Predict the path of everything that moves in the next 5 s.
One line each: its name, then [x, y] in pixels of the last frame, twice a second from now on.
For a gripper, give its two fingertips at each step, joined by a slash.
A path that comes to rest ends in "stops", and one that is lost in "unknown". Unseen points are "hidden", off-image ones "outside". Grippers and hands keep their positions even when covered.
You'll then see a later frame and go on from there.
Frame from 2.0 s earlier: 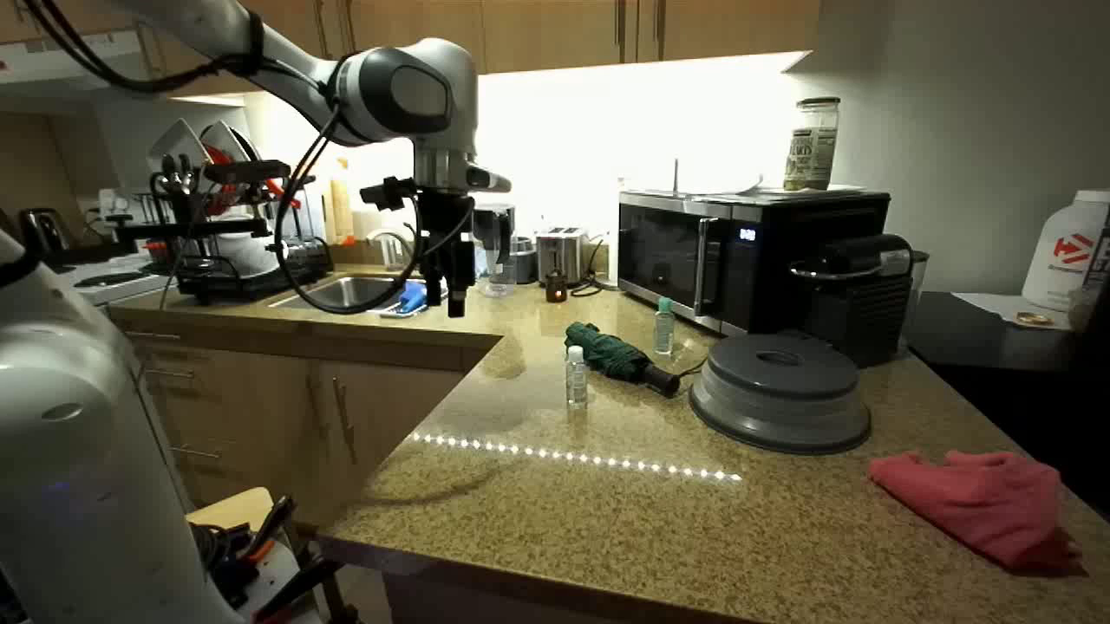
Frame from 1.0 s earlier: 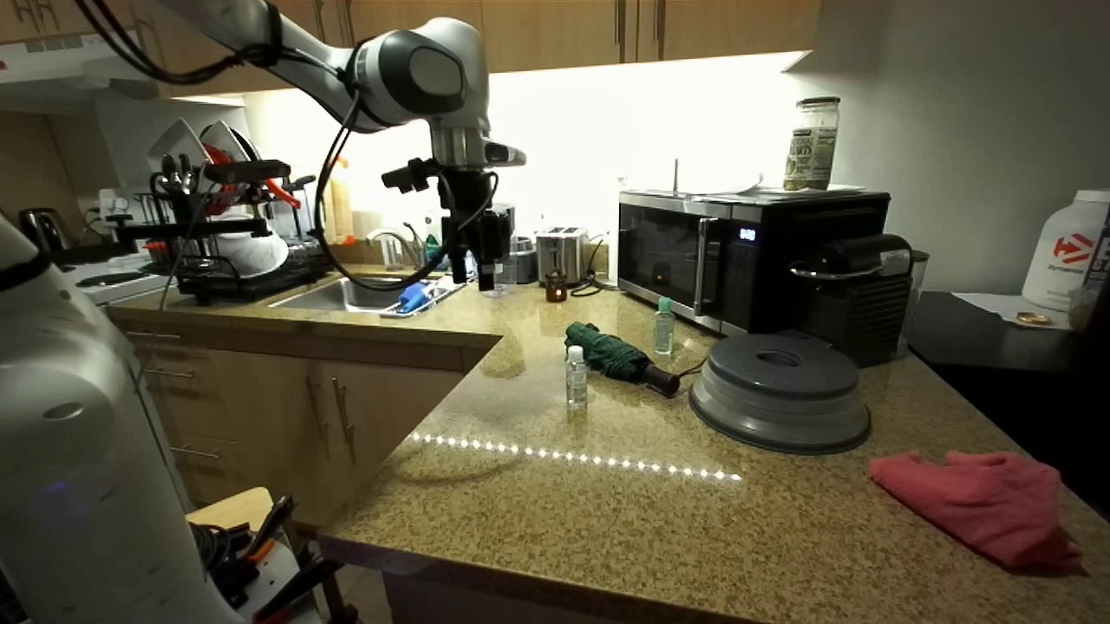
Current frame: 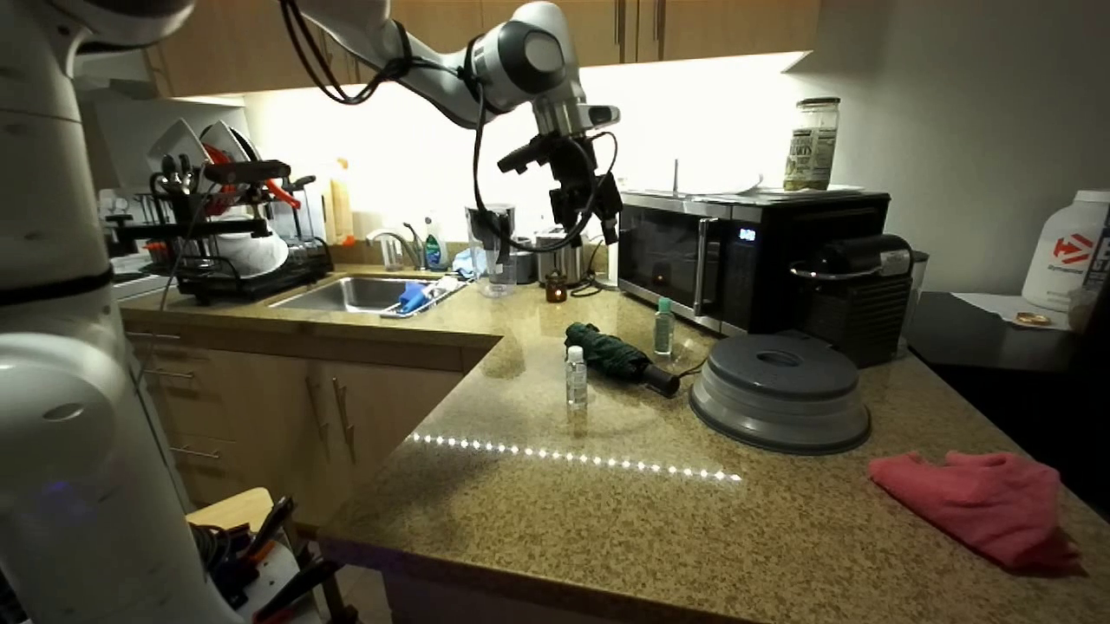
gripper: [610, 244]/[579, 247] [655, 241]/[621, 246] [678, 246]/[643, 251] [690, 256]/[655, 260] [696, 271]/[662, 273] [702, 277]/[667, 278] [704, 281]/[669, 282] [704, 279]/[669, 280] [705, 277]/[670, 279] [712, 275]/[678, 276] [717, 271]/[684, 273]

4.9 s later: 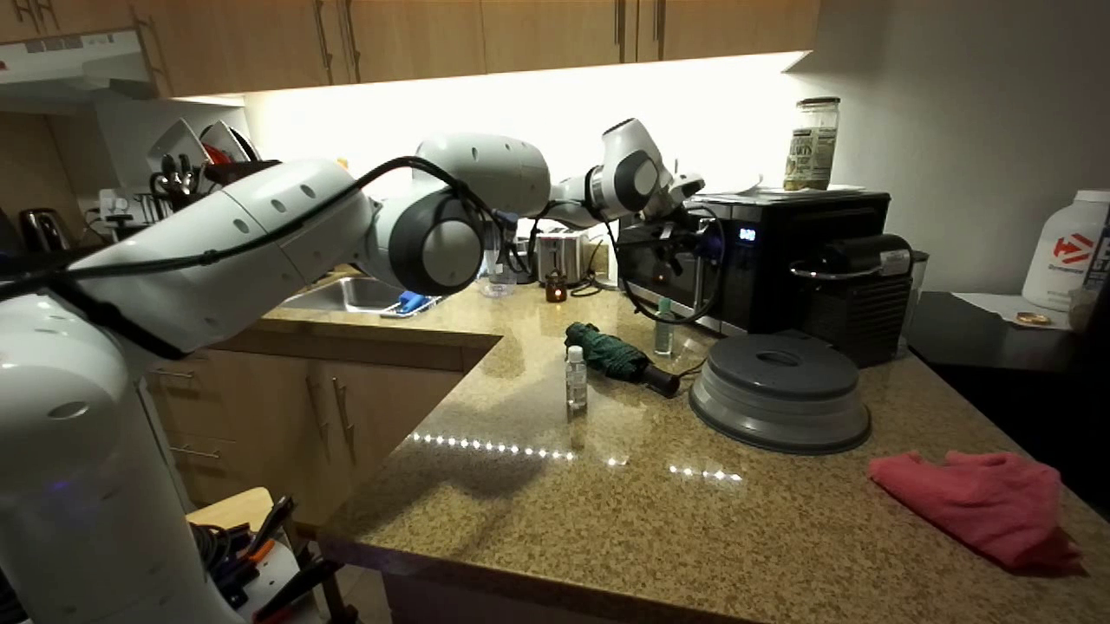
gripper: [716, 272]/[682, 274] [721, 268]/[687, 270] [726, 264]/[691, 266] [726, 264]/[695, 267] [718, 266]/[703, 268] [712, 267]/[704, 268] [711, 267]/[704, 267] [699, 268]/[692, 269] [691, 269]/[684, 269] stops

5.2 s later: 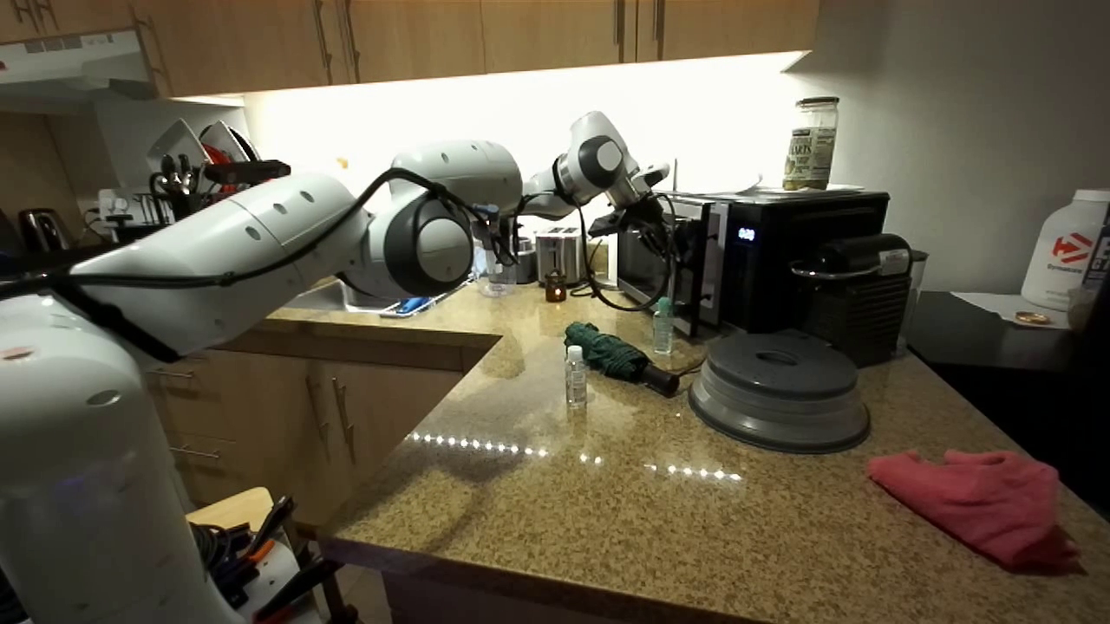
gripper: [683, 269]/[678, 269] [682, 269]/[677, 269] [682, 269]/[676, 269] [682, 269]/[676, 269] [659, 271]/[644, 274] [649, 269]/[627, 273] [649, 269]/[627, 273] [649, 269]/[627, 273] [648, 269]/[627, 274] [650, 274]/[637, 276] [642, 281]/[639, 281]

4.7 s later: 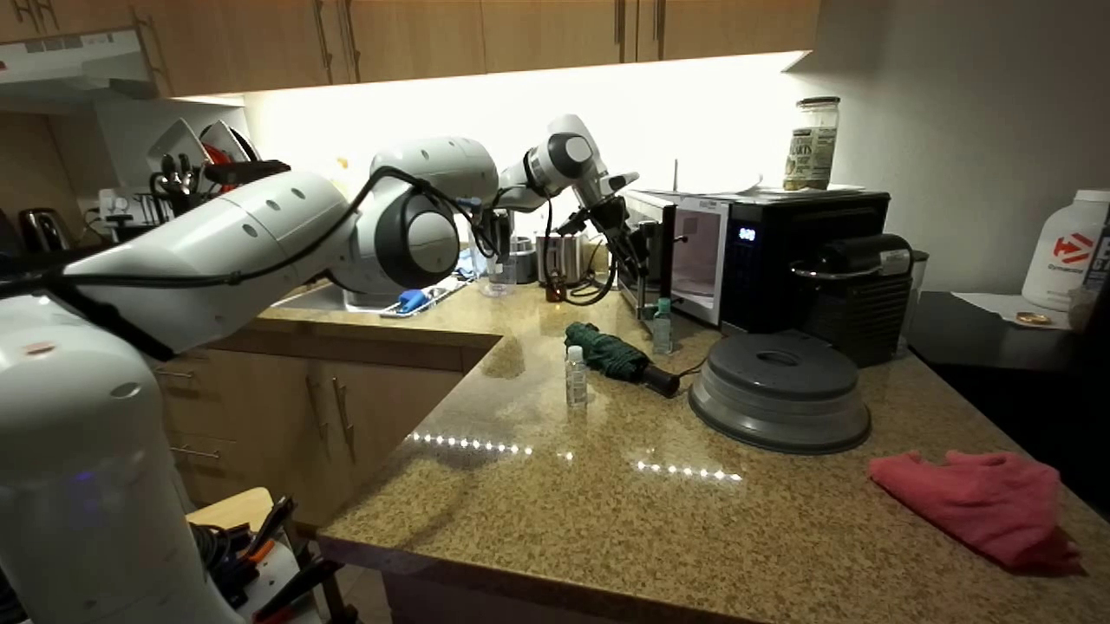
black microwave door: [643, 263] [639, 264] [634, 265] [624, 265] [615, 263] stops
gripper: [646, 278]/[640, 279] [639, 281]/[635, 281] [626, 281]/[624, 281] [607, 280]/[606, 280] [591, 279]/[591, 280] [582, 279]/[582, 279] [568, 286]/[567, 287] [572, 287]/[572, 291] [577, 288]/[577, 293] [578, 281]/[574, 284] [573, 262]/[565, 267]

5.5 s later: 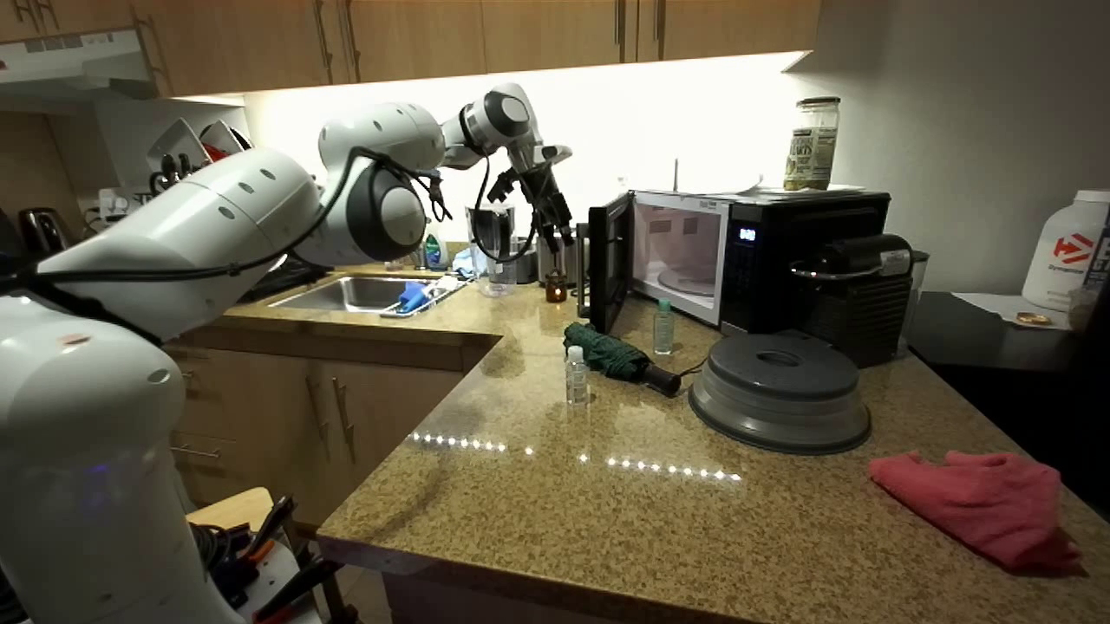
gripper: [570, 245]/[557, 252] [565, 234]/[551, 243] [564, 206]/[549, 216] [583, 190]/[567, 201] [589, 172]/[574, 184] [597, 159]/[583, 173] [614, 168]/[602, 185] [626, 183]/[613, 198] [628, 186]/[614, 199] [622, 187]/[608, 200] [629, 189]/[618, 203]

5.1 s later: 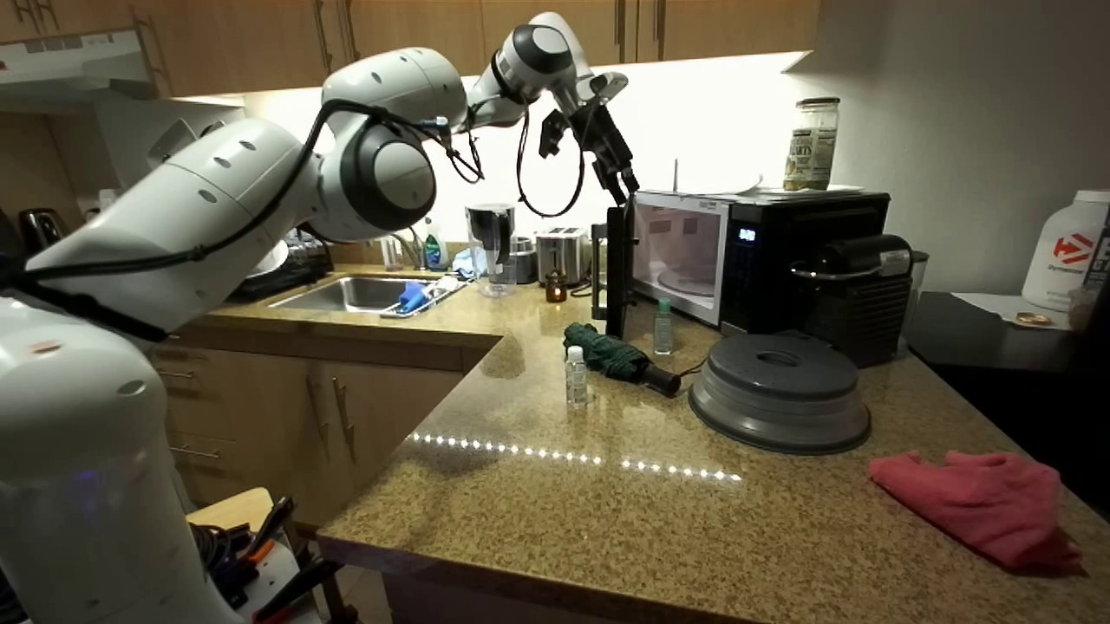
gripper: [635, 190]/[625, 204] [651, 203]/[641, 216] [659, 206]/[648, 218] [653, 198]/[643, 211] [632, 182]/[622, 197] [604, 160]/[594, 174] [615, 155]/[603, 167] [637, 154]/[620, 158] [652, 159]/[635, 160] [677, 175]/[661, 175] [681, 180]/[665, 181]

